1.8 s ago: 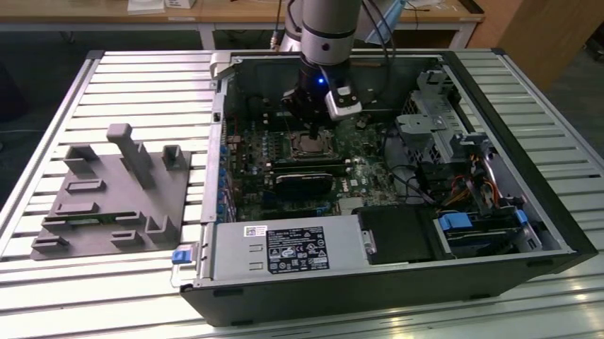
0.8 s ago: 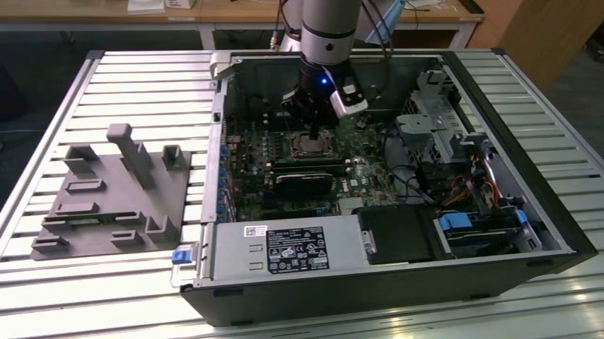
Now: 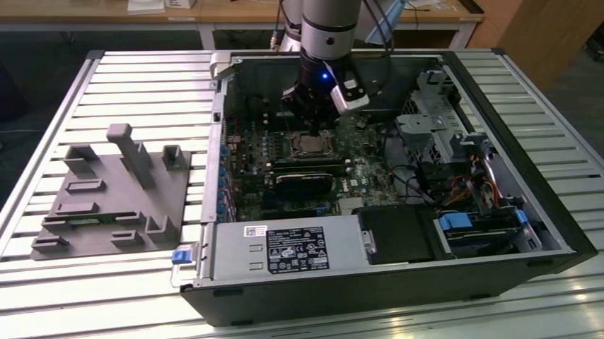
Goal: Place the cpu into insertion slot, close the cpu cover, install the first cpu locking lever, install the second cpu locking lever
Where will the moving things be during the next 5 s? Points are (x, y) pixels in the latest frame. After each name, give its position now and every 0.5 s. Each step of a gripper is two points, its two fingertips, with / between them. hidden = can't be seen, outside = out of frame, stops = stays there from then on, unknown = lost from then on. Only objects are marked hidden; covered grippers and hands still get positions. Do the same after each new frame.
gripper: (314, 138)/(313, 138) (314, 137)/(313, 137) (314, 137)/(313, 137) (314, 137)/(313, 137) (314, 135)/(314, 134) (313, 134)/(313, 134) (308, 134)/(308, 134) (301, 134)/(300, 134) (293, 135)/(293, 134) (287, 135)/(287, 135) (282, 133)/(282, 133)

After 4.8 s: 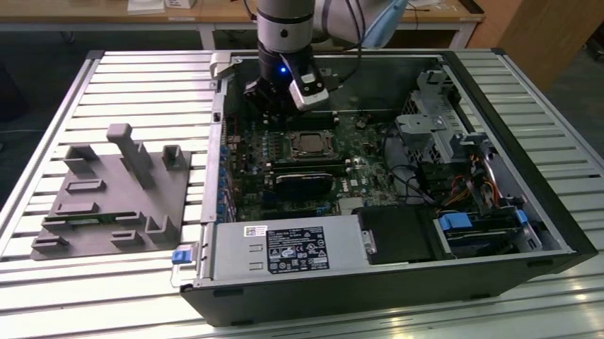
metal cpu locking lever: (287, 124) (287, 124) (287, 124) (287, 124) (288, 124) (288, 124) (290, 123) (294, 124) (299, 124) (304, 124) (305, 124)
gripper: (284, 134)/(283, 134) (280, 130)/(280, 130) (277, 125)/(277, 125) (276, 119)/(275, 119) (276, 119)/(275, 119) (279, 118)/(279, 118) (286, 118)/(286, 118) (294, 118)/(293, 118) (302, 117)/(302, 117) (311, 117)/(310, 117) (319, 117)/(318, 117)

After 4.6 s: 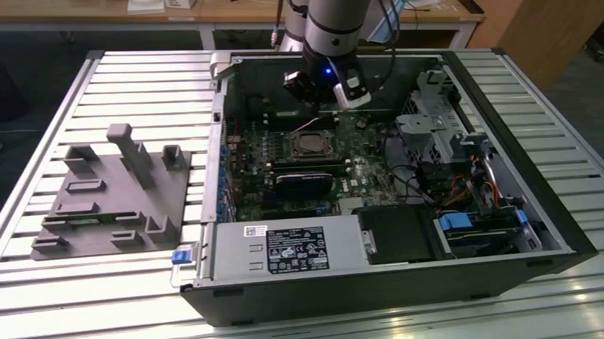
gripper: (312, 117)/(312, 117) (320, 117)/(320, 117) (326, 116)/(326, 116) (326, 116)/(326, 116) (324, 117)/(323, 117) (321, 118)/(321, 118) (319, 120)/(318, 120) (319, 122)/(318, 122) (319, 123)/(319, 123) stops

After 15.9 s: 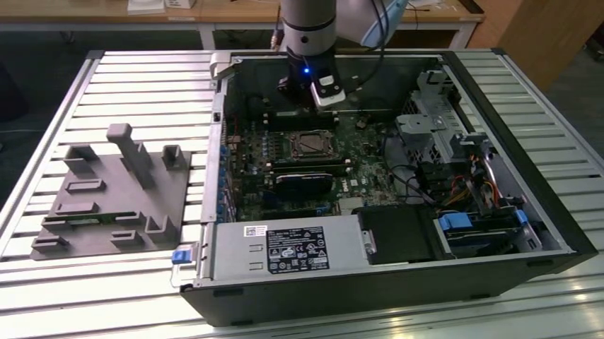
gripper: (314, 123)/(314, 123) (311, 127)/(311, 127) (310, 132)/(310, 132) (310, 137)/(310, 137) (311, 142)/(310, 142) stops

